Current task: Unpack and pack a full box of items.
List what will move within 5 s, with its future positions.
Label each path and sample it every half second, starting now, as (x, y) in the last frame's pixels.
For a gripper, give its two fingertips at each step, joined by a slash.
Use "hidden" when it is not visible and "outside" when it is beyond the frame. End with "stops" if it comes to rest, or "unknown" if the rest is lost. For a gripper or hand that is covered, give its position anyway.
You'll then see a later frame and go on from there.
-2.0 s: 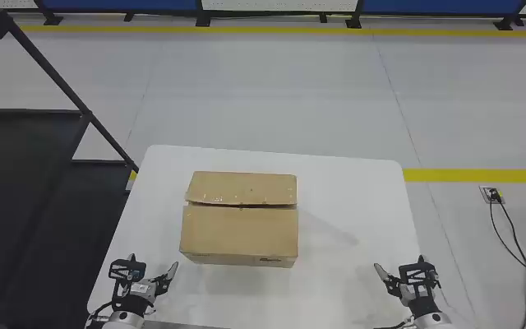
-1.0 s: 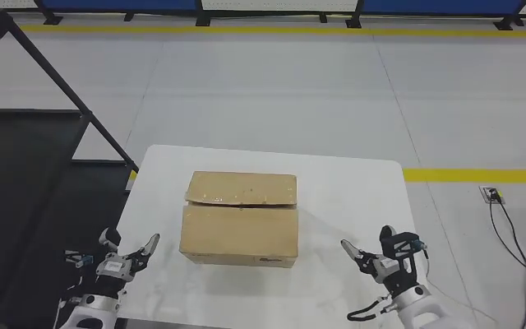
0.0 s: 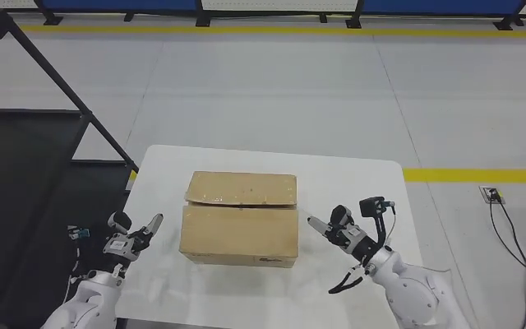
cardboard box: (240, 219) (240, 219) (239, 219) (238, 227) (238, 233) stops
robot's left gripper: (119, 214)/(162, 216) (129, 210)/(157, 201) (130, 210)/(157, 201) (154, 217)/(181, 225) (167, 249)/(193, 280) stops
robot's right gripper: (307, 221)/(334, 210) (301, 212)/(313, 205) (300, 222)/(294, 210) (303, 289)/(288, 248) (307, 298)/(292, 260) (318, 240)/(304, 224) (290, 196)/(287, 214) (291, 184)/(286, 206) (286, 180)/(284, 204) (286, 182)/(285, 207) (286, 150)/(282, 176)

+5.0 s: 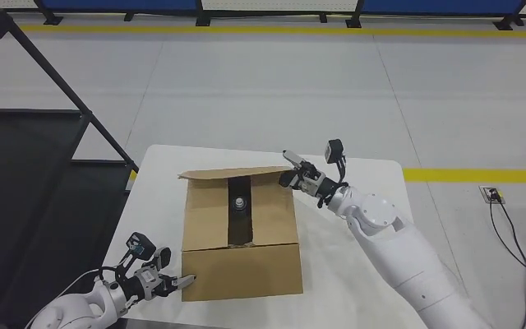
cardboard box: (241, 233) (240, 225) (240, 220) (241, 225) (238, 232) (238, 232) (237, 227) stops
robot's left gripper: (166, 251)/(195, 278) (166, 251)/(195, 278) (168, 251)/(197, 280) (167, 254)/(197, 283) (166, 251)/(196, 280) (164, 253)/(195, 280) (160, 247)/(190, 277) (139, 241)/(169, 268) (140, 233)/(169, 255) (150, 234)/(181, 263) (158, 235)/(190, 266)
robot's right gripper: (286, 150)/(282, 176) (283, 128)/(282, 155) (274, 114)/(280, 144) (263, 124)/(281, 153) (262, 133)/(282, 160) (266, 136)/(287, 162) (250, 129)/(266, 151) (229, 155)/(250, 168) (215, 184)/(237, 194) (213, 181)/(230, 199) (207, 185)/(225, 204)

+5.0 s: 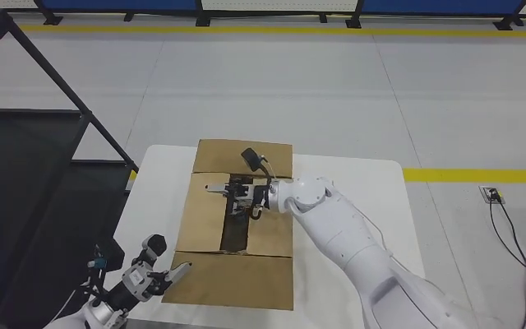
robot's left gripper: (158, 235)/(190, 266) (161, 233)/(198, 262) (151, 224)/(192, 241) (125, 224)/(167, 232) (116, 239)/(157, 237) (130, 244)/(170, 245) (126, 236)/(167, 235) (74, 207)/(123, 213) (190, 207)/(221, 222) (202, 210)/(231, 223) (231, 225)/(254, 220)
robot's right gripper: (207, 185)/(225, 204) (196, 175)/(208, 193) (177, 184)/(190, 198) (184, 185)/(194, 193) (220, 170)/(221, 174) (238, 177)/(233, 176) (250, 180)/(243, 178) (272, 183)/(260, 177) (309, 210)/(293, 193) (311, 217)/(297, 198) (318, 254)/(311, 218)

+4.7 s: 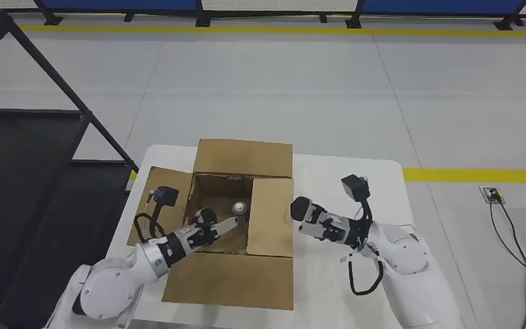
robot's left gripper: (212, 215)/(236, 221) (243, 228)/(264, 219) (252, 225)/(272, 217) (259, 219)/(278, 216) (269, 217)/(291, 217) (276, 218)/(300, 219) (280, 222)/(305, 223) (284, 219)/(311, 220) (295, 222)/(326, 224) (303, 230)/(337, 233) (305, 232)/(339, 235)
robot's right gripper: (302, 230)/(292, 203) (339, 264)/(330, 224) (328, 266)/(329, 236) (310, 260)/(321, 249) (306, 245)/(322, 239) (312, 238)/(330, 233) (314, 239)/(332, 234) (333, 250)/(341, 240) (368, 246)/(365, 230) (384, 254)/(378, 232) (381, 253)/(376, 231)

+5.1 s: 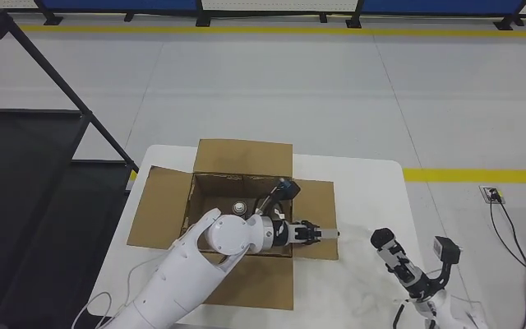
small clear bottle: hidden hidden hidden hidden hidden hidden (249, 208) (321, 200) (392, 192) (390, 230) (386, 235)
robot's left gripper: (306, 231)/(340, 234) (298, 209)/(325, 212) (210, 185)/(214, 180) (134, 205)/(115, 199) (132, 211)/(107, 209) (135, 212)/(112, 209) (141, 208)/(120, 205) (157, 204)/(142, 200) (166, 199)/(156, 194) (166, 195)/(155, 187) (166, 195)/(155, 187)
robot's right gripper: (381, 253)/(377, 231) (376, 239)/(379, 215) (293, 227)/(325, 187) (230, 236)/(262, 196) (241, 229)/(273, 199) (246, 227)/(267, 208) (243, 212)/(250, 206) (275, 179)/(285, 173) (387, 190)/(399, 191) (387, 228)/(397, 228) (372, 230)/(407, 233)

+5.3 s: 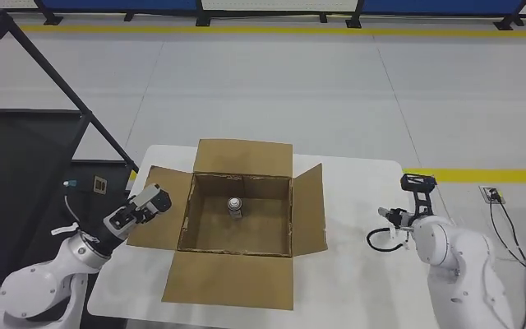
spray can: (235, 207) (235, 207) (235, 207) (234, 207) (227, 206) (250, 197) (349, 170) (367, 206) (380, 247) (386, 266) (386, 266)
robot's left gripper: (166, 195)/(155, 187) (143, 198)/(122, 191) (128, 211)/(99, 207) stops
robot's right gripper: (376, 210)/(427, 217) (261, 208)/(311, 178) (221, 221)/(259, 197) (215, 216)/(251, 195) (222, 206)/(232, 200) (208, 203)/(218, 196) (333, 162)/(351, 160) (386, 247)/(401, 249) (385, 257)/(398, 261) (374, 256)/(408, 266) (355, 229)/(406, 232)

